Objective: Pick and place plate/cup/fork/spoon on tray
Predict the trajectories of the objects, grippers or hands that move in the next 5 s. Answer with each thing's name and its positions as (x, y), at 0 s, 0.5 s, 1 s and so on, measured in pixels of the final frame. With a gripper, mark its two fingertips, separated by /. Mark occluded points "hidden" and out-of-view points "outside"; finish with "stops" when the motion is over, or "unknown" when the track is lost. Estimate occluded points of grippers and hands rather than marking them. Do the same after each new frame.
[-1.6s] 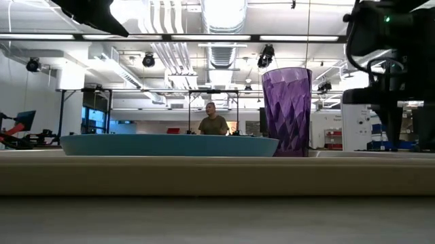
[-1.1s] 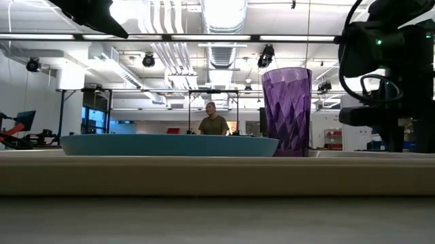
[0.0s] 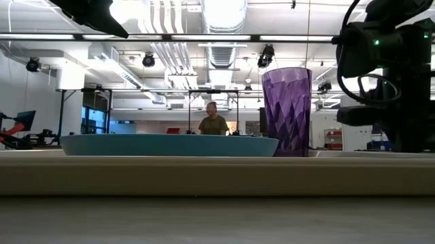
metal spoon: hidden hidden (389, 102) (390, 108) (367, 123) (340, 141) (334, 149) hidden hidden hidden hidden
robot's right gripper: (386, 169)/(386, 169) (376, 137)/(376, 137) (356, 117)/(356, 117) (355, 121)/(355, 121) (328, 149)/(328, 149) (305, 153)/(305, 153) (297, 164)/(297, 164) (291, 170)/(291, 170) (283, 167)/(290, 169) (291, 165)/(302, 167) (296, 142)/(296, 142)

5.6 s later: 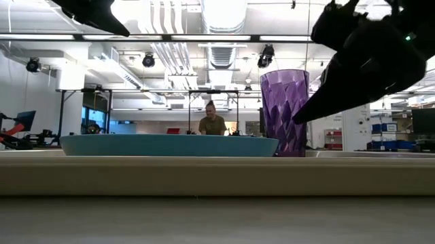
light blue plate: (169, 146) (169, 146) (169, 146) (169, 146) (169, 146) (169, 146) (169, 146) (163, 146) (158, 146) stops
robot's right gripper: (283, 130)/(283, 130) (278, 143)/(278, 143) (272, 162)/(272, 162) (284, 167)/(284, 167) (288, 160)/(288, 160) (303, 166)/(303, 166) (315, 163)/(315, 163) (325, 183)/(325, 183) (317, 178)/(317, 178) (304, 167)/(304, 167) (294, 176)/(294, 176)

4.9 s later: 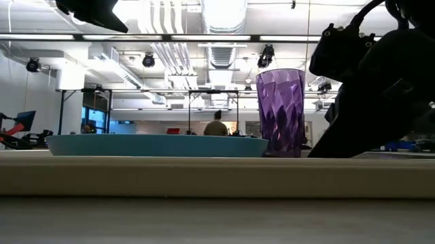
light blue plate: (157, 146) (157, 146) (157, 146) (157, 146) (157, 146) (157, 146) (157, 146) (157, 146) (164, 146) (165, 146) (172, 146)
robot's left gripper: (120, 28)/(123, 29) (120, 27)/(123, 28) (120, 27)/(123, 28) (120, 27)/(123, 28) (120, 27)/(123, 28) (120, 27)/(123, 28) (132, 32)/(133, 32) (147, 89)/(147, 89) (142, 136)/(142, 136) (144, 146)/(144, 146) (148, 138)/(148, 138)
robot's right gripper: (294, 177)/(294, 177) (290, 170)/(290, 170) (266, 162)/(266, 162) (276, 167)/(276, 167) (276, 162)/(276, 162) (283, 131)/(283, 131) (325, 129)/(325, 129) (339, 163)/(339, 163) (334, 174)/(334, 174) (328, 172)/(328, 172) (321, 170)/(321, 170)

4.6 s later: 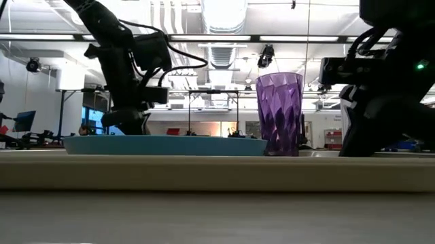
light blue plate: (164, 146) (174, 146) (179, 146) stops
robot's left gripper: (145, 145)/(145, 145) (149, 134)/(149, 134) (158, 79)/(158, 79) (136, 50)/(136, 50) (118, 56)/(118, 56) (109, 59)/(109, 59) (106, 53)/(106, 53) (108, 60)/(108, 60) (109, 70)/(109, 70) (110, 81)/(110, 81) (110, 89)/(110, 89)
robot's right gripper: (325, 169)/(325, 169) (320, 169)/(320, 169) (341, 137)/(341, 137) (305, 35)/(305, 35) (321, 48)/(321, 48) (338, 44)/(338, 44) (342, 46)/(342, 46) (343, 80)/(343, 80) (342, 84)/(342, 84) stops

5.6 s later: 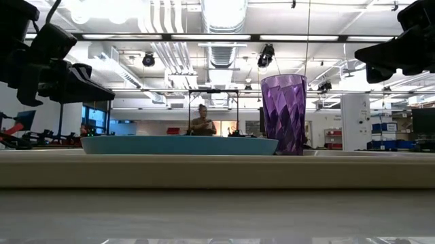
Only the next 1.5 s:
robot's left gripper: (110, 98)/(110, 98) (109, 103)/(109, 103) (109, 108)/(109, 108) (108, 113)/(108, 113)

